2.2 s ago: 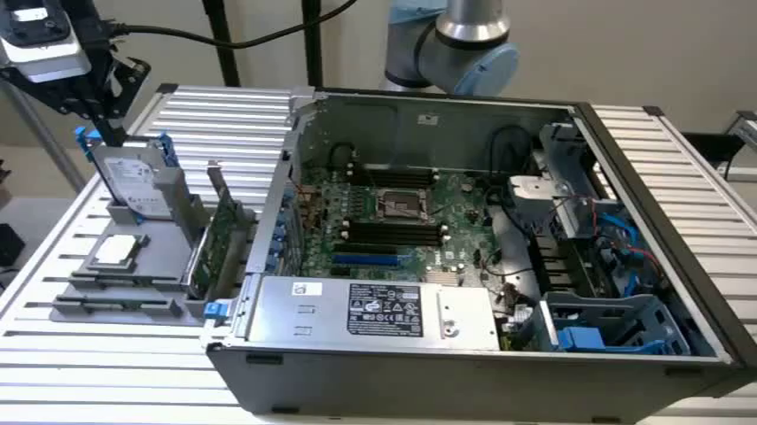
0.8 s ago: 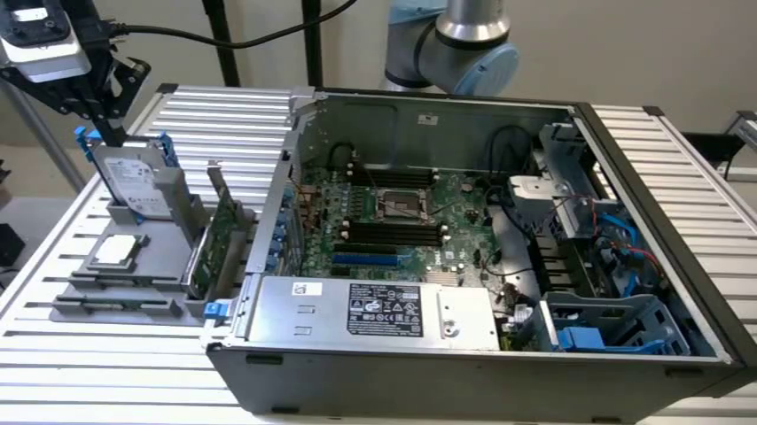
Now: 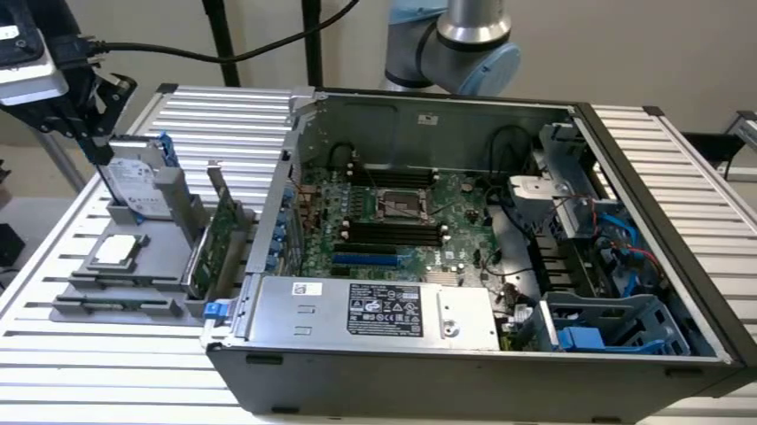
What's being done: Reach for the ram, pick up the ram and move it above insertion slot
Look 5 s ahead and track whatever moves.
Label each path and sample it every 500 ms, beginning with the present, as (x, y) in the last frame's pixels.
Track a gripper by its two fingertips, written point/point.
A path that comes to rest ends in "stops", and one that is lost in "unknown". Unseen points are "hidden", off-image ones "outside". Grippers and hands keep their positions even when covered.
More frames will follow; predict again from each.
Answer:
gripper: (115, 160)/(114, 160) (104, 174)/(103, 174) (90, 182)/(89, 182) (80, 186)/(79, 186) stops

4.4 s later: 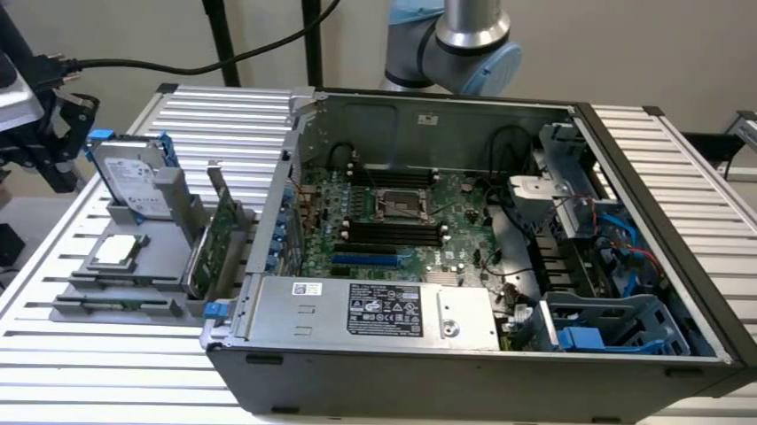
gripper: (79, 187)/(78, 187) (79, 189)/(78, 189) (79, 190)/(78, 191) (79, 192)/(78, 192) (79, 194)/(78, 194) (79, 196)/(78, 196) (79, 198)/(79, 198) (79, 199)/(79, 200) stops

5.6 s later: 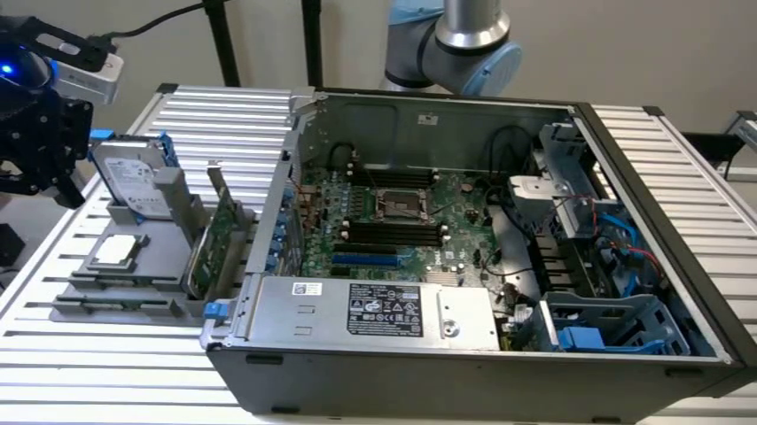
gripper: (82, 205)/(81, 205) (83, 205)/(83, 206) (84, 207)/(84, 207) (84, 209)/(84, 209) (84, 210)/(84, 210) (87, 205)/(82, 215) (90, 204)/(80, 224) (93, 213)/(82, 233) (94, 222)/(84, 242) (97, 230)/(87, 250) (100, 237)/(90, 257)

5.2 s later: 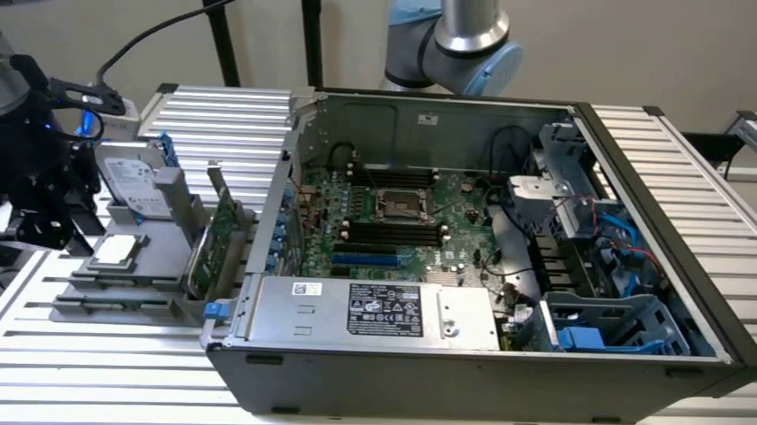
gripper: (100, 240)/(90, 261) (102, 249)/(92, 269) (103, 258)/(94, 279) (104, 268)/(95, 289) (107, 274)/(98, 295) (110, 279)/(101, 300) (113, 283)/(104, 304) (116, 288)/(107, 309) (118, 293)/(110, 314) (121, 298)/(113, 318) (123, 302)/(116, 323)

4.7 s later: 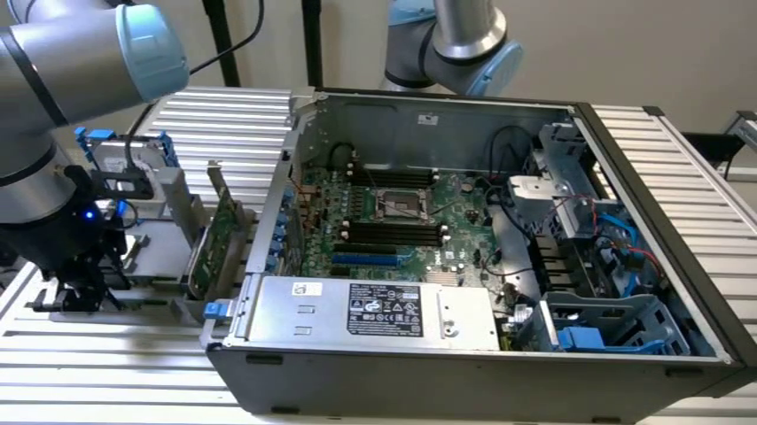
green RAM stick: (116, 306) (116, 306) (116, 306) (116, 306) (116, 306) (116, 306) (116, 306) (114, 303) (108, 295) (99, 287) (92, 276)
gripper: (122, 299)/(114, 320) (124, 304)/(117, 324) (125, 306)/(117, 326) (124, 309)/(119, 323) (124, 309)/(119, 322) (123, 312)/(121, 318) (122, 314)/(121, 316) (120, 311)/(119, 314) (116, 304)/(115, 307) (109, 293)/(108, 296) (103, 281)/(102, 284)

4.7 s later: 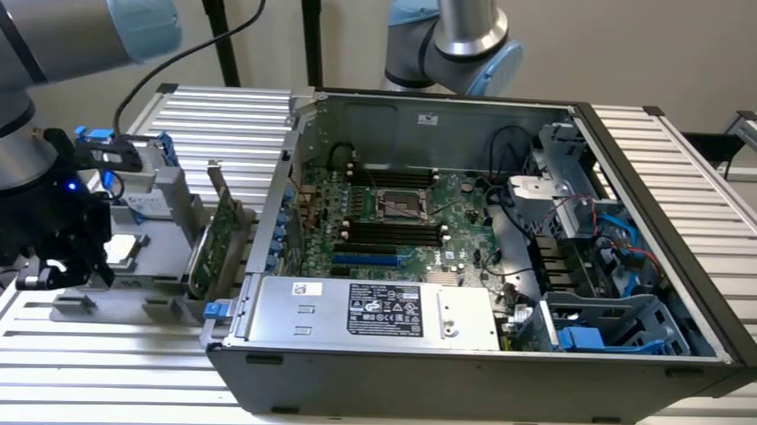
green RAM stick: (96, 283) (89, 272) (86, 259) (88, 245) (89, 231) (98, 219) (112, 209) (126, 199) (147, 194) (169, 190) (191, 186)
gripper: (106, 288)/(105, 291) (103, 276)/(102, 279) (103, 263)/(102, 265) (106, 248)/(105, 251) (112, 232)/(111, 235) (124, 217)/(123, 220) (141, 207)/(140, 209) (162, 197)/(161, 200) (186, 189)/(185, 191) (210, 185)/(210, 188) (233, 182)/(232, 184)

